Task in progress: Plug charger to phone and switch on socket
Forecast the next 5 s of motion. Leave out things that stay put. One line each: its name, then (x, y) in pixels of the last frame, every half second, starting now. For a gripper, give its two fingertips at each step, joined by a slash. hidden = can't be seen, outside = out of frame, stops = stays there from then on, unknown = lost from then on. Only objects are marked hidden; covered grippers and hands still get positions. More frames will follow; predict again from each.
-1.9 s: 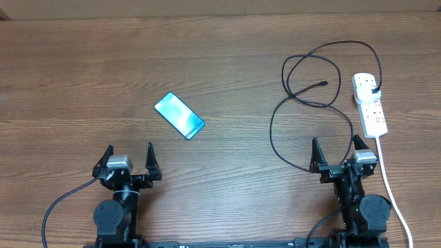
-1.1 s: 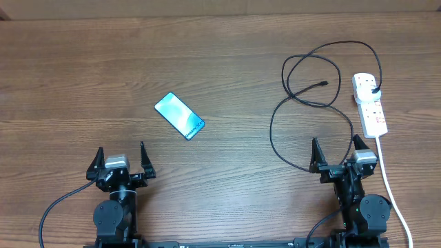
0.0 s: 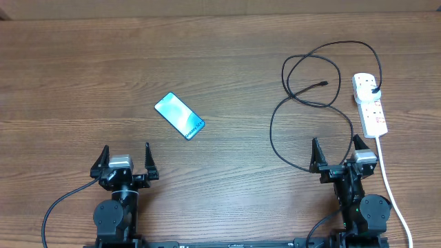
robot's left gripper: (109, 148)/(147, 145) (111, 147)/(148, 145) (111, 148)/(149, 145) (106, 148)/(145, 145) (105, 148)/(145, 145) (103, 145)/(144, 142) (103, 116)/(144, 116) (118, 111)/(155, 108) (139, 125)/(172, 123) (142, 131)/(174, 125) (131, 122)/(165, 112)

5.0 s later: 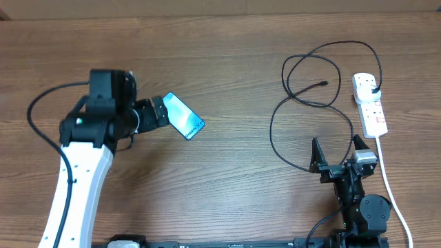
robot's left gripper: (131, 122)/(165, 112) (146, 115)/(181, 106) (150, 121)/(183, 112) (155, 123)/(185, 107) (156, 124)/(184, 106) (156, 125)/(184, 106) (160, 119)/(184, 96) (157, 103)/(181, 78) (158, 109)/(184, 90) (166, 114)/(192, 98) (172, 114)/(200, 100)

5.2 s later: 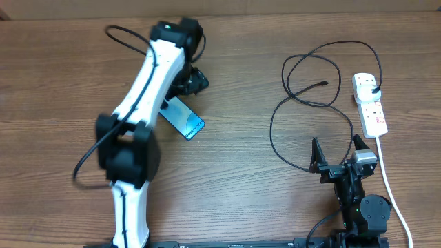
robot's left gripper: (164, 107)/(193, 91) (157, 114)/(184, 94) (161, 118)/(184, 96) (168, 126)/(190, 106) (168, 126)/(190, 106) (167, 127)/(190, 107) (168, 126)/(189, 111) (167, 126)/(193, 116) stops

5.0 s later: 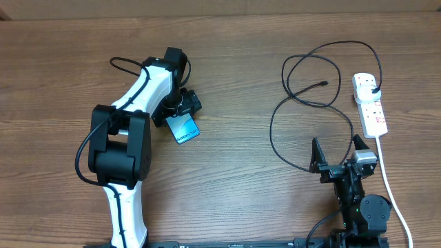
blue-screen smartphone: (178, 119) (178, 119) (179, 119) (180, 119) (180, 119) (185, 122) (192, 120) (218, 117) (234, 104) (236, 101) (236, 101)
robot's left gripper: (166, 126)/(193, 114) (166, 126)/(193, 114) (168, 126)/(192, 113) (170, 125)/(190, 114) (171, 124)/(191, 114) (176, 127)/(197, 118) (183, 126)/(204, 118) (212, 124)/(229, 110) (231, 110)/(241, 92) stops
robot's right gripper: (316, 139)/(354, 136) (316, 139)/(354, 136) (316, 139)/(354, 136) (316, 139)/(354, 136) (316, 139)/(354, 136) (316, 139)/(354, 136) (316, 139)/(354, 136) (316, 139)/(354, 136) (297, 149)/(315, 143) (290, 156)/(305, 150) (301, 139)/(325, 136)

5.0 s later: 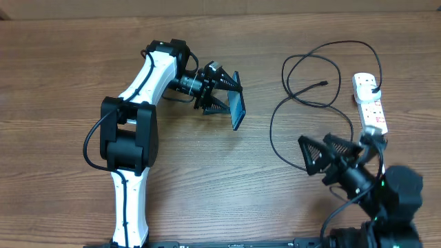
blue-screen smartphone: (236, 101) (238, 98) (238, 96) (237, 94) (237, 94) (237, 94) (236, 95) (240, 99) (259, 109) (266, 116) (242, 121)
robot's left gripper: (233, 108)/(242, 90) (235, 105)/(242, 86) (235, 103)/(241, 83) (235, 103)/(241, 83) (235, 103)/(241, 83) (235, 102)/(241, 83) (232, 105)/(240, 79) (208, 93)/(222, 69) (155, 84)/(187, 80) (153, 132)/(170, 118) (194, 137)/(197, 110)
robot's right gripper: (301, 137)/(325, 134) (251, 137)/(281, 130) (219, 117)/(253, 111) (224, 107)/(247, 104) (231, 102)/(244, 100) (234, 101)/(240, 100) (237, 100)/(239, 100) (251, 100)/(251, 100) (301, 121)/(302, 121) (271, 122)/(271, 123) (239, 124)/(239, 124)

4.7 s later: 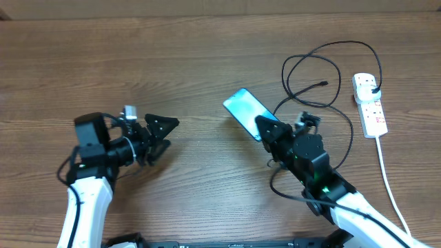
blue-screen smartphone: (251, 115) (235, 125) (223, 135) (222, 138) (217, 137) (212, 140) (209, 131) (216, 112) (229, 104) stops
robot's left gripper: (171, 142)/(179, 121) (205, 139)/(208, 111) (207, 136)/(209, 113) (207, 132)/(208, 117) (207, 128)/(208, 126) (204, 134)/(204, 134) (189, 129)/(189, 128) (219, 91)/(219, 90) (232, 97)/(232, 97) stops
robot's right gripper: (256, 118)/(256, 119) (233, 129)/(233, 129) (227, 135)/(227, 135) (222, 138)/(222, 138) (222, 137)/(222, 138) (226, 138)/(230, 167) (234, 137)/(246, 157) (255, 122)/(280, 142) (311, 82)/(328, 103) (305, 78)/(316, 90) (308, 83)/(314, 89)

